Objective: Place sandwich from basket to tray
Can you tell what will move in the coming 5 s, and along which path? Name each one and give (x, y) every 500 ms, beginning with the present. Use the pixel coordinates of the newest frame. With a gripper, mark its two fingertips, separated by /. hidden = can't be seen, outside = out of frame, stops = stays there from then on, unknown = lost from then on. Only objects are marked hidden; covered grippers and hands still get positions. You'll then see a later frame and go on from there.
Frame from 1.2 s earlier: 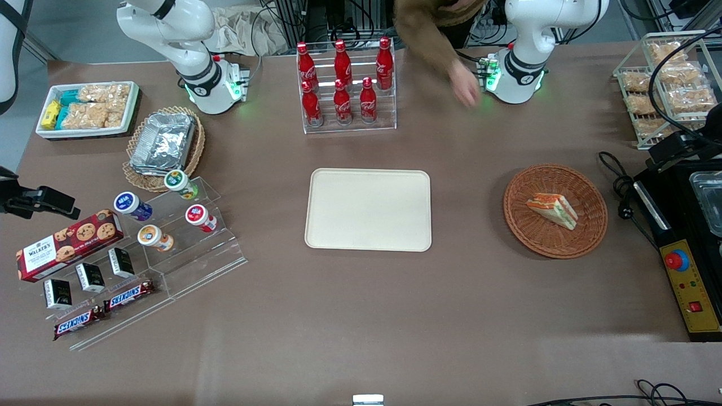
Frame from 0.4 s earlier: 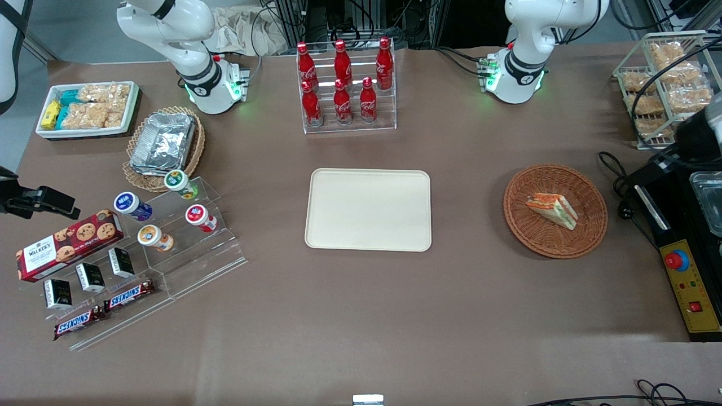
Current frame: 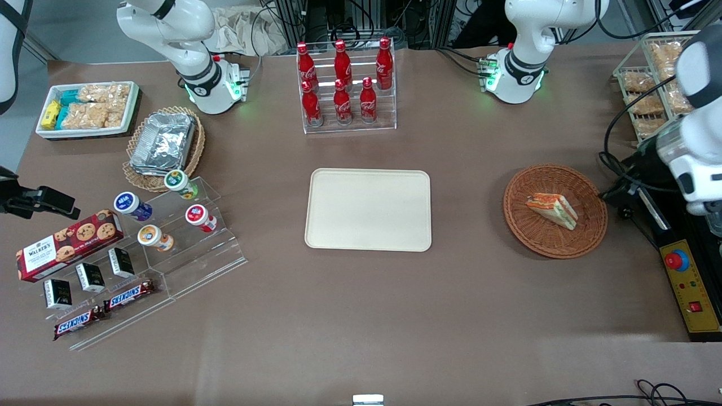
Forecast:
wrapped triangular sandwich: (553, 210) (553, 210) (553, 210) (553, 210) (554, 211) (560, 210) (583, 184) (608, 151) (541, 163) (471, 187) (420, 205)
gripper: (604, 198)/(625, 167) (569, 211)/(578, 181) (557, 215)/(563, 187) (556, 219)/(560, 193) (554, 217)/(556, 204) (561, 215)/(563, 208) (599, 183)/(603, 177) (608, 144)/(616, 140) (518, 136)/(528, 135) (436, 171)/(444, 171) (412, 192)/(419, 192)

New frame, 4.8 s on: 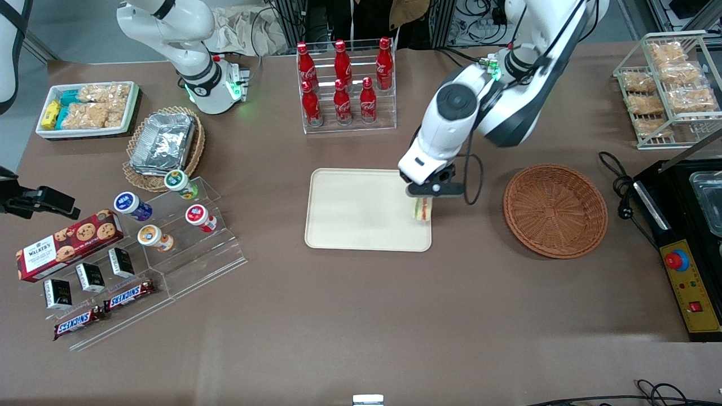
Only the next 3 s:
gripper: (416, 186)/(423, 186) (409, 200)/(416, 200) (403, 203)/(419, 202) (398, 213)/(429, 206) (449, 196)/(484, 176) (565, 170)/(604, 149) (626, 161)/(669, 147)

